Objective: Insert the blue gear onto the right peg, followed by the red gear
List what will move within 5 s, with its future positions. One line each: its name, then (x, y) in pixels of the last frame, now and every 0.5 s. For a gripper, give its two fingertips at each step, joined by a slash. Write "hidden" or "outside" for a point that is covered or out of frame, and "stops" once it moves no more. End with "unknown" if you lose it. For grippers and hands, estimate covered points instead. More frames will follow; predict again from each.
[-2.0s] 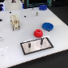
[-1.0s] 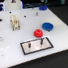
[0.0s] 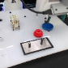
blue gear: (48, 26) (48, 26) (48, 26) (49, 27) (50, 26) (52, 24) (51, 26) (49, 29) (48, 34) (46, 38) (46, 38)
gripper: (45, 24)/(62, 23) (40, 32)/(56, 30) (39, 33)/(55, 31) (40, 32)/(54, 31) (43, 31)/(53, 30) (44, 28)/(55, 27) (42, 29)/(55, 28) (39, 31)/(54, 30) (36, 39)/(52, 37) (33, 45)/(49, 43) (33, 44)/(49, 42)

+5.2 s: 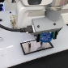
blue gear: (46, 37) (45, 38) (44, 38) (44, 39) (44, 39) (43, 39) (43, 40) (43, 42) (42, 43) stops
gripper: (33, 42)/(49, 41) (32, 43)/(48, 41) (31, 44)/(47, 43) (31, 45)/(47, 43) (31, 45)/(47, 43) (30, 44)/(46, 43) (30, 47)/(46, 45) (30, 50)/(45, 48) (30, 51)/(45, 49) (29, 42)/(52, 39) (29, 37)/(51, 34)

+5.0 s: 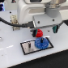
red gear: (38, 33) (38, 33) (38, 33) (38, 33) (39, 33) (41, 32) (45, 28) (48, 27) (48, 33) (47, 37) (46, 38)
gripper: (29, 37)/(51, 34) (27, 34)/(47, 32) (25, 36)/(44, 34) (25, 39)/(44, 37) (26, 39)/(43, 37) (32, 36)/(41, 35) (36, 31)/(46, 30) (38, 30)/(49, 29) (40, 38)/(51, 37) (36, 43)/(47, 41) (35, 43)/(46, 42)

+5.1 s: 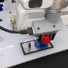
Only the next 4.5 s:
red gear: (46, 39) (46, 38) (46, 37) (46, 37) (45, 37) (45, 37) (44, 38) (44, 38) (43, 39) (43, 41)
gripper: (36, 43)/(47, 42) (35, 42)/(47, 40) (35, 42)/(46, 41) (35, 43)/(46, 41) (35, 40)/(46, 39) (34, 42)/(45, 41) (34, 42)/(45, 41) (33, 42)/(44, 41) (32, 45)/(43, 44) (32, 46)/(43, 45)

